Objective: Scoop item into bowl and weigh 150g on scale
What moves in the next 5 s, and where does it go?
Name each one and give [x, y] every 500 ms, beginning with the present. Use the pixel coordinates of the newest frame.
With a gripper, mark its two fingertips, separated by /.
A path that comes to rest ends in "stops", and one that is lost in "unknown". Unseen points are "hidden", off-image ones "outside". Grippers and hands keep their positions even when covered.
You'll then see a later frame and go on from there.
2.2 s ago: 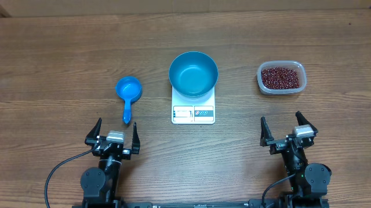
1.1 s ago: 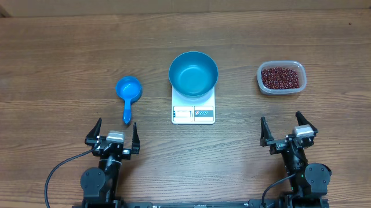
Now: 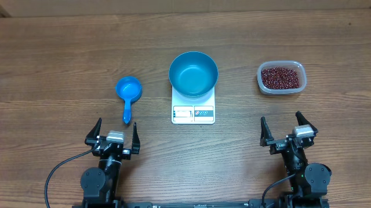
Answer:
robot's left gripper: [102, 119]/[134, 124] [102, 119]/[134, 124] [102, 119]/[134, 124] [100, 120]/[133, 124] [94, 107]/[129, 114] [90, 82]/[120, 89] [95, 93]/[120, 97] [92, 90]/[117, 92] [99, 83]/[124, 88] [100, 84]/[124, 89] [101, 85]/[126, 89]

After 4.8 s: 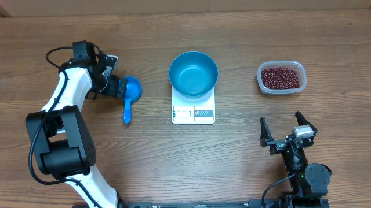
blue measuring scoop: [129, 95] [129, 95] [129, 95] [129, 95] [129, 95] [129, 95] [129, 95] [128, 96] [127, 96] [126, 92] [122, 73]
robot's left gripper: [102, 86]/[126, 90] [101, 84]/[125, 89] [106, 82]/[130, 87] [105, 83]/[130, 89] [107, 87]/[131, 92] [107, 87]/[131, 92] [112, 88]/[125, 91] [116, 88]/[122, 90] [119, 88]/[119, 88] [118, 87]/[118, 87] [109, 66]/[109, 66]

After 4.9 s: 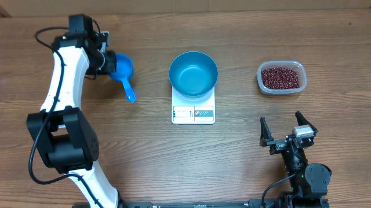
blue measuring scoop: [122, 74] [123, 69] [123, 76] [152, 80] [184, 73] [192, 68] [194, 65] [194, 64] [194, 60] [196, 57] [204, 61]
robot's left gripper: [110, 68]/[111, 68] [108, 75]/[108, 74] [110, 86]/[110, 86] [137, 85]/[137, 85] [169, 75]/[169, 75] [173, 70]/[174, 70] [176, 65]/[177, 65] [177, 66]/[177, 66] [176, 64]/[176, 64] [177, 64]/[177, 64] [189, 71]/[189, 71]
robot's right gripper: [264, 118]/[296, 112] [264, 118]/[296, 112] [263, 118]/[296, 112] [263, 118]/[296, 112] [263, 118]/[296, 112] [264, 118]/[296, 112] [269, 114]/[296, 109] [261, 101]/[280, 88] [250, 74]/[254, 69] [238, 60]/[236, 72] [232, 60]/[233, 71]

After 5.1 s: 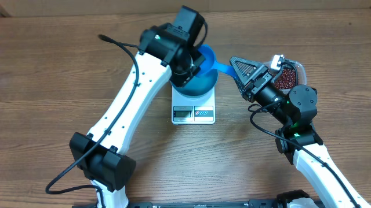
blue measuring scoop: [208, 63] [211, 64] [214, 65] [216, 65] [216, 65] [216, 65] [216, 66] [217, 66] [217, 68] [219, 70] [217, 79]
robot's left gripper: [193, 73]/[193, 73] [197, 75]/[197, 75] [198, 74]/[198, 74] [198, 74]/[198, 74] [198, 74]/[198, 74] [198, 75]/[198, 75] [198, 74]/[198, 74] [200, 75]/[200, 75] [188, 85]/[210, 61] [172, 71]/[200, 50] [144, 58]/[180, 60]
robot's right gripper: [232, 60]/[234, 71] [232, 65]/[233, 71] [231, 68]/[232, 70] [231, 69]/[231, 69] [231, 68]/[232, 71] [232, 66]/[233, 68] [232, 66]/[233, 69] [232, 67]/[232, 67] [232, 68]/[232, 68] [233, 71]/[233, 71] [230, 79]/[230, 79]

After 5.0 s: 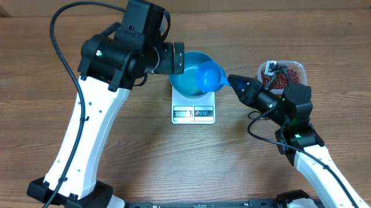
blue measuring scoop: [217, 79] [229, 92] [237, 91] [237, 92] [238, 91] [239, 91] stops
robot's left gripper: [144, 58]/[180, 60] [143, 58]/[177, 70] [143, 58]/[176, 71] [143, 69]/[175, 83] [143, 90]/[173, 103] [145, 91]/[174, 104] [154, 90]/[181, 108] [139, 88]/[171, 105] [144, 89]/[173, 105] [147, 91]/[175, 106] [147, 91]/[175, 106]
robot's right gripper: [230, 79]/[230, 79] [240, 89]/[240, 89] [246, 90]/[246, 90] [247, 91]/[247, 91] stops

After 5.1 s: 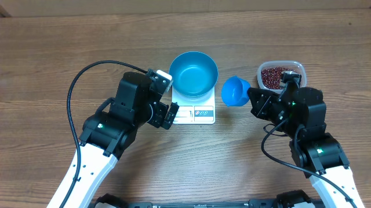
blue measuring scoop: [241, 92] [268, 78] [274, 78] [279, 78] [282, 77] [281, 77] [281, 78] [281, 79] [281, 81] stops
robot's left gripper: [147, 91]/[175, 106] [147, 91]/[175, 106] [147, 91]/[175, 106] [148, 91]/[176, 105] [175, 100]/[176, 101] [193, 104]/[193, 104] [205, 110]/[206, 110] [204, 110]/[204, 110] [200, 107]/[200, 108] [195, 111]/[195, 111] [196, 113]/[196, 113]
robot's right gripper: [250, 90]/[250, 90] [273, 72]/[273, 72] [283, 70]/[283, 70] [283, 69]/[283, 69] [283, 68]/[283, 68] [283, 68]/[283, 68] [281, 68]/[281, 68] [281, 70]/[281, 70] stops

